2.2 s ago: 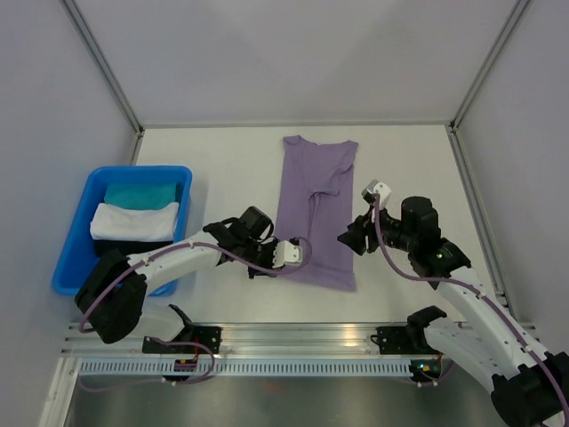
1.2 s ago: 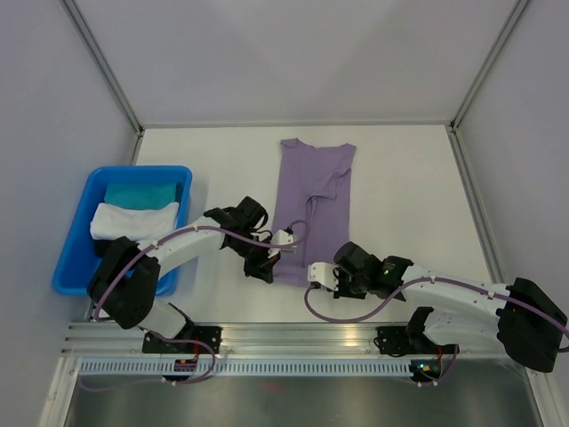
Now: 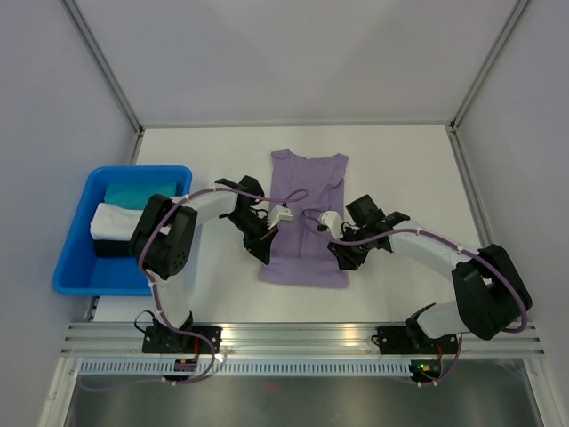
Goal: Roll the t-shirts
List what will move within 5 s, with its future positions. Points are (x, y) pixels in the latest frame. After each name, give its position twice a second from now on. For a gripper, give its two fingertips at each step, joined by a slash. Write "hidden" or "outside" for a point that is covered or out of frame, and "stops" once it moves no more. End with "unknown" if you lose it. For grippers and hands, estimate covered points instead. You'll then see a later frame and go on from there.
robot's left gripper: (268, 262)/(269, 262) (259, 246)/(261, 251) (266, 266)/(263, 283) (265, 272)/(262, 288) (265, 278)/(265, 278) (263, 280)/(263, 280) (264, 265)/(264, 265) (265, 257)/(265, 258) (254, 236)/(254, 244) (263, 264)/(260, 282) (264, 254)/(263, 272)
robot's right gripper: (340, 267)/(343, 260) (340, 247)/(342, 244) (330, 270)/(334, 260) (336, 300)/(335, 289) (337, 283)/(337, 283) (339, 283)/(339, 283) (339, 266)/(339, 266) (340, 252)/(344, 247) (340, 251)/(344, 241) (343, 289)/(343, 277) (343, 279)/(343, 277)

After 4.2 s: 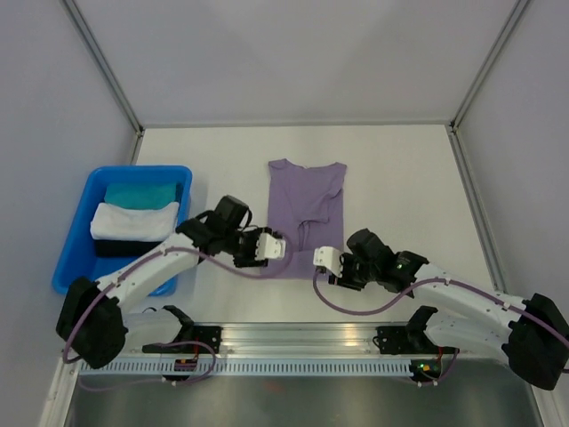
purple t-shirt: (306, 222) (306, 222) (306, 222) (306, 222) (305, 225) (300, 235) stops
robot's left gripper: (264, 247)/(262, 263) (267, 261)/(265, 279) (260, 254)/(260, 273) (266, 264)/(263, 284) (267, 273)/(267, 273) (259, 287)/(259, 287) (261, 268)/(261, 268) (264, 258)/(264, 261) (258, 234)/(261, 241) (257, 264)/(259, 281) (264, 270)/(263, 287)
robot's right gripper: (338, 281)/(339, 270) (343, 286)/(344, 274) (343, 278)/(343, 278) (343, 278)/(343, 278) (342, 280)/(342, 280) (341, 285)/(341, 285) (339, 266)/(339, 266) (345, 251)/(350, 245) (339, 239)/(344, 233) (340, 287)/(341, 276) (339, 281)/(340, 272)

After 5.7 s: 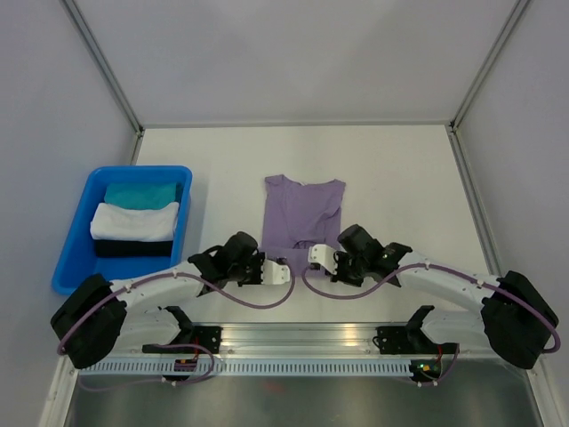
purple t-shirt: (301, 229) (294, 242) (292, 246) (291, 243) (289, 241) (288, 240) (286, 237) (285, 236) (285, 239) (283, 250) (284, 245)
robot's left gripper: (262, 270)/(262, 270) (254, 286)/(254, 286) (255, 262)/(255, 262) (255, 254)/(255, 254) (253, 250)/(253, 250) (253, 250)/(253, 250) (248, 222)/(251, 231) (250, 259)/(249, 282) (248, 263)/(248, 266) (245, 271)/(245, 271) (244, 262)/(244, 262)
robot's right gripper: (338, 278)/(338, 278) (333, 285)/(333, 285) (333, 263)/(333, 263) (336, 251)/(340, 246) (320, 277)/(321, 263) (326, 277)/(326, 270) (326, 268)/(326, 268) (324, 265)/(324, 265) (323, 265)/(323, 265) (319, 274)/(319, 274) (324, 255)/(324, 255)

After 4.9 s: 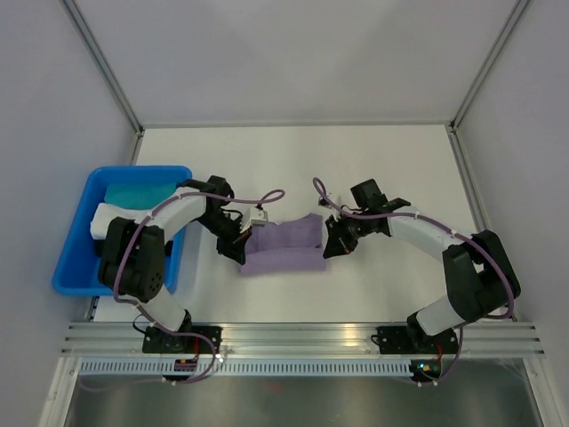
purple t-shirt: (284, 246) (284, 243) (283, 248) (282, 254) (287, 260) (290, 260) (289, 261) (283, 277) (283, 276) stops
robot's left gripper: (245, 262)/(245, 262) (246, 255)/(246, 255) (245, 255)/(245, 255) (240, 261)/(240, 261) (244, 249)/(244, 254) (246, 253)/(247, 273) (249, 269)/(249, 269) (241, 278)/(241, 279) (239, 260)/(241, 268) (256, 243)/(256, 269) (251, 268)/(247, 295)
robot's right gripper: (324, 255)/(324, 255) (321, 259)/(328, 241) (314, 257)/(314, 256) (314, 265)/(314, 265) (321, 271)/(322, 271) (323, 262)/(323, 262) (324, 266)/(324, 266) (318, 274)/(318, 274) (320, 271)/(320, 271) (320, 267)/(320, 267) (318, 262)/(319, 262)

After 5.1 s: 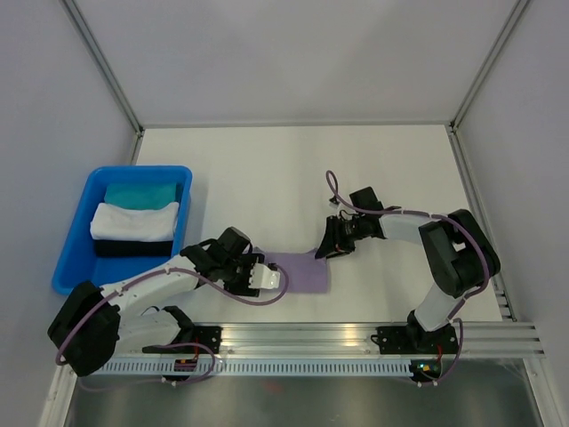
purple t-shirt: (284, 272) (284, 271) (282, 272) (281, 271) (281, 268) (279, 262) (273, 257) (269, 249) (266, 243) (264, 237) (264, 237)
robot's left gripper: (250, 270)/(247, 289) (249, 271)/(249, 283) (247, 266)/(248, 287) (257, 237)/(261, 257) (272, 242)/(279, 256) (276, 254)/(276, 254) (269, 249)/(270, 251) (254, 217)/(266, 235) (262, 131)/(279, 154) (260, 228)/(266, 256) (264, 226)/(269, 254)
robot's right gripper: (317, 256)/(320, 257) (324, 247)/(331, 247) (320, 258)/(332, 260) (318, 256)/(321, 257) (315, 244)/(316, 244) (309, 233)/(316, 234) (307, 241)/(316, 241) (304, 242)/(304, 242) (299, 228)/(299, 228) (296, 223)/(299, 226) (300, 229)/(307, 234)

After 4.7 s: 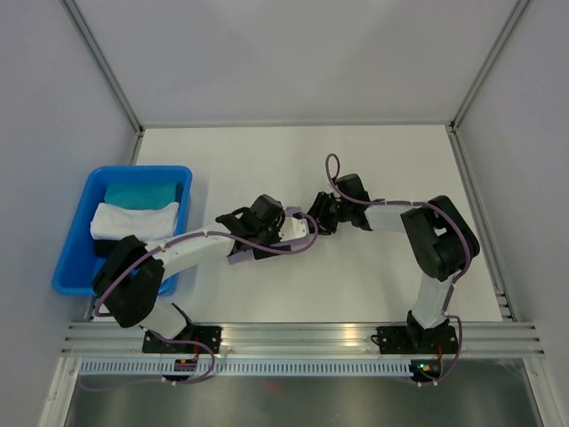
purple t-shirt: (264, 236) (264, 238) (263, 238) (261, 231) (260, 225) (252, 232) (248, 225) (247, 216) (250, 229) (252, 242) (252, 245)
robot's left gripper: (262, 218)/(268, 246) (272, 226)/(278, 253) (265, 225)/(273, 250) (262, 220)/(270, 243) (265, 224)/(265, 224) (256, 231)/(257, 232) (249, 222)/(250, 223) (250, 213)/(250, 214) (253, 226)/(253, 228) (256, 245)/(256, 246) (256, 247)/(256, 248)
robot's right gripper: (298, 226)/(305, 230) (301, 230)/(309, 234) (305, 227)/(314, 231) (305, 228)/(314, 231) (311, 220)/(319, 223) (317, 217)/(325, 221) (317, 216)/(325, 220) (317, 216)/(325, 220) (313, 219)/(323, 219) (299, 256)/(304, 232) (292, 267)/(291, 243)

